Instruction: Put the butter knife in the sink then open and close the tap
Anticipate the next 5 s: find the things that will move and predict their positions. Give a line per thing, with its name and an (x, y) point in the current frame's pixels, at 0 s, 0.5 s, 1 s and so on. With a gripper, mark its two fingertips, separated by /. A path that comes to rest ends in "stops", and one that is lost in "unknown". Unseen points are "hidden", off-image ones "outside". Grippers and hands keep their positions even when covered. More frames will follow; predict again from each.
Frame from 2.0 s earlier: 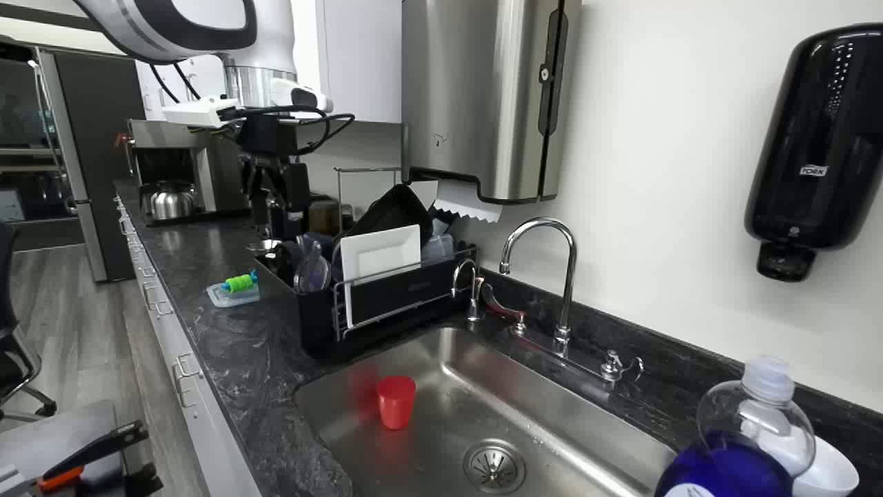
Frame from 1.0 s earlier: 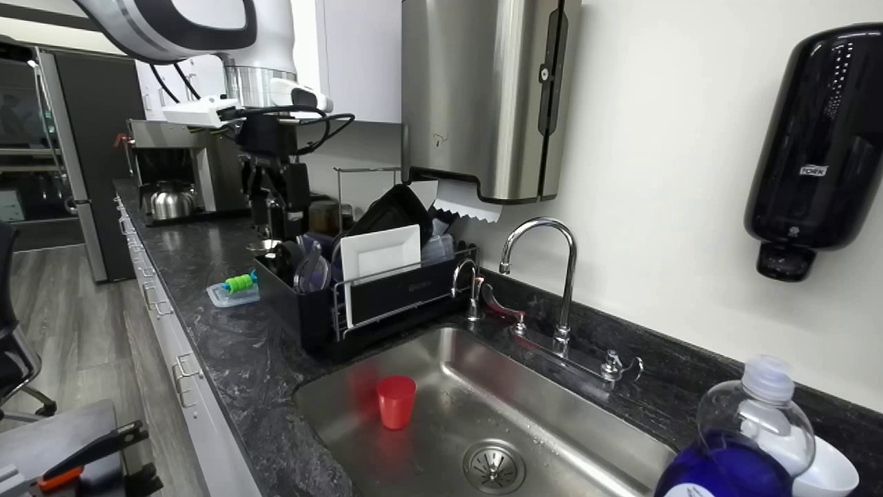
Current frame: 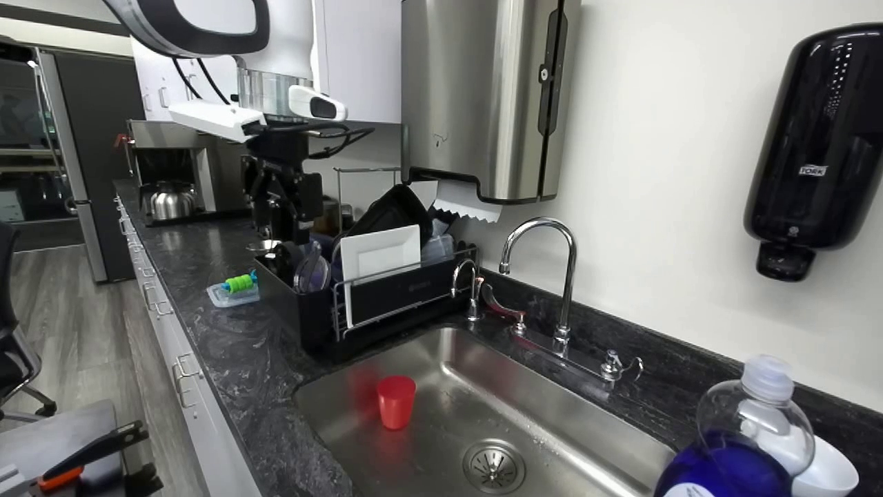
gripper: (301, 242)/(264, 226) (321, 246)/(277, 227) (336, 255)/(288, 229) (332, 256)/(278, 230) (339, 266)/(281, 244) (340, 266)/(282, 244) (339, 266)/(282, 244) (339, 261)/(279, 246) (346, 267)/(286, 262) (349, 268)/(291, 270) (348, 257)/(291, 259)

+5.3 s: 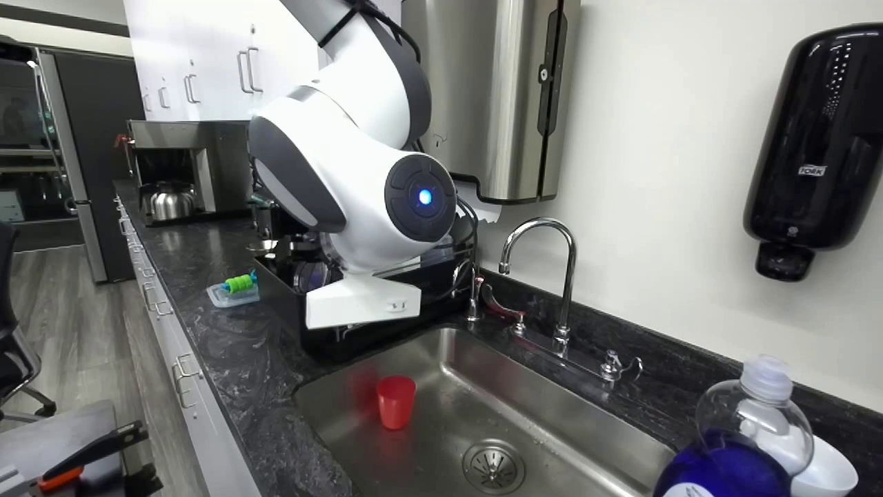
silver butter knife: (304, 277) (304, 277) (304, 277) (304, 277) (304, 277) (304, 277) (303, 278) (299, 279) (297, 273) (297, 266) (297, 258)
gripper: (351, 255)/(296, 257) (348, 263)/(293, 266) (346, 255)/(292, 256) (340, 258)/(287, 257) (337, 255)/(285, 256) (326, 254)/(293, 255) (312, 254)/(305, 254) (306, 244)/(299, 245) (296, 227)/(289, 228) (291, 218)/(285, 220) (294, 210)/(287, 211)

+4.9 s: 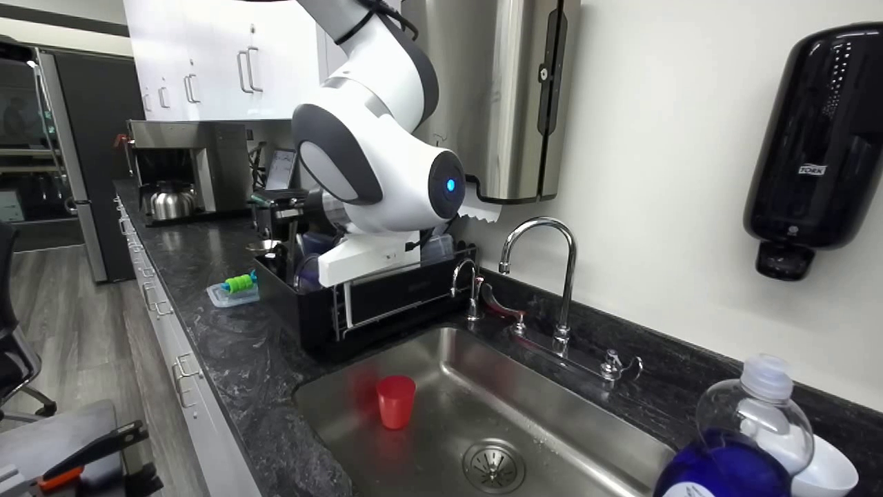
silver butter knife: (297, 261) (299, 249) (300, 236) (305, 234) (309, 233) (316, 233) (361, 248) (394, 279) (404, 316) (410, 343) (415, 366)
gripper: (292, 213)/(285, 215) (298, 200)/(292, 201) (301, 186)/(295, 187) (304, 176)/(297, 176) (297, 169)/(290, 169) (308, 181)/(301, 182) (352, 199)/(345, 200) (390, 228)/(383, 229) (405, 270)/(398, 271) (412, 294)/(406, 294) (414, 322)/(407, 322)

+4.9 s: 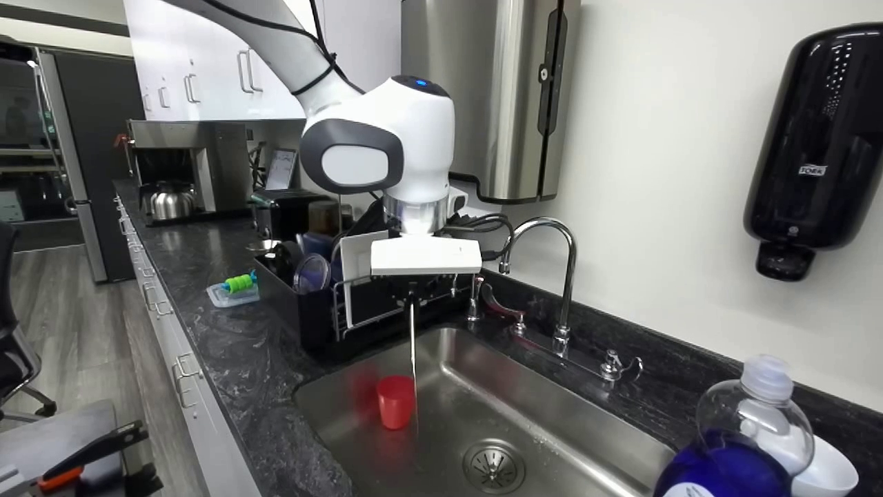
silver butter knife: (414, 359) (418, 384) (437, 402) (447, 413) (461, 415) (471, 421) (482, 416) (479, 421) (467, 433) stops
gripper: (414, 314)/(407, 314) (413, 340)/(406, 341) (423, 350)/(417, 352) (428, 362)/(422, 364) (439, 366)/(433, 369) (447, 377)/(442, 380) (459, 377)/(454, 381) (463, 378)/(454, 385) (472, 370)/(445, 390) (485, 361)/(447, 387) (494, 367)/(451, 389)

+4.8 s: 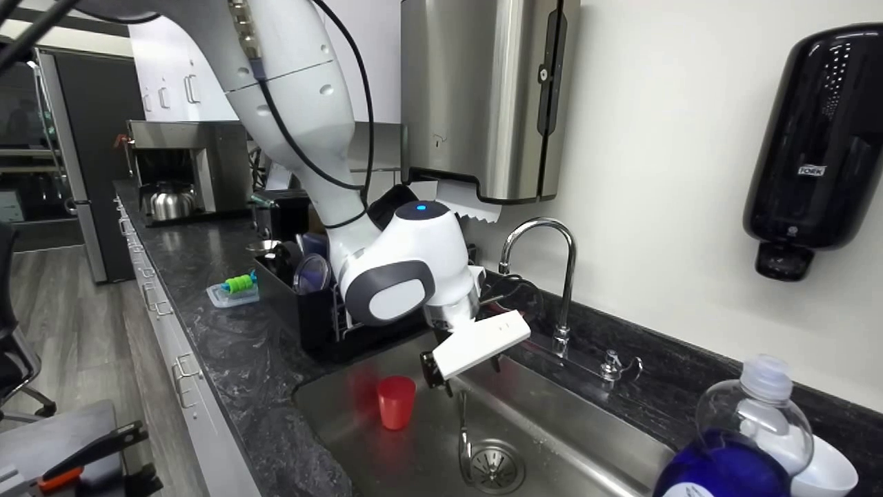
gripper: (493, 368)/(452, 391) (493, 364)/(447, 383) (492, 363)/(442, 375) (485, 350)/(432, 358) (474, 335)/(419, 340) (468, 332)/(411, 333) (467, 333)/(410, 334) (469, 336)/(412, 336) (492, 342)/(433, 345) (520, 342)/(463, 349) (551, 342)/(495, 352)

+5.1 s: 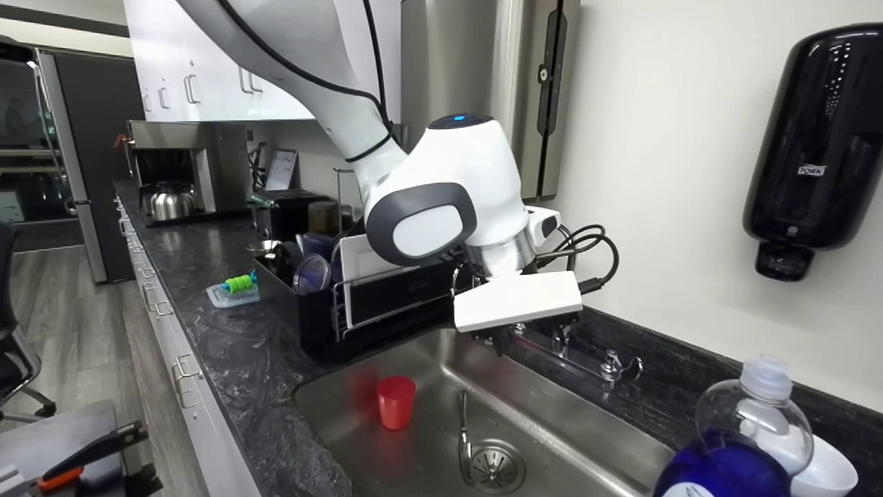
gripper: (559, 341)/(502, 351) (583, 342)/(526, 355) (599, 341)/(543, 356) (605, 340)/(551, 357) (610, 341)/(557, 358) (609, 342)/(556, 358) (604, 339)/(553, 357) (632, 337)/(581, 359) (649, 346)/(598, 369) (648, 359)/(597, 381) (643, 367)/(591, 386)

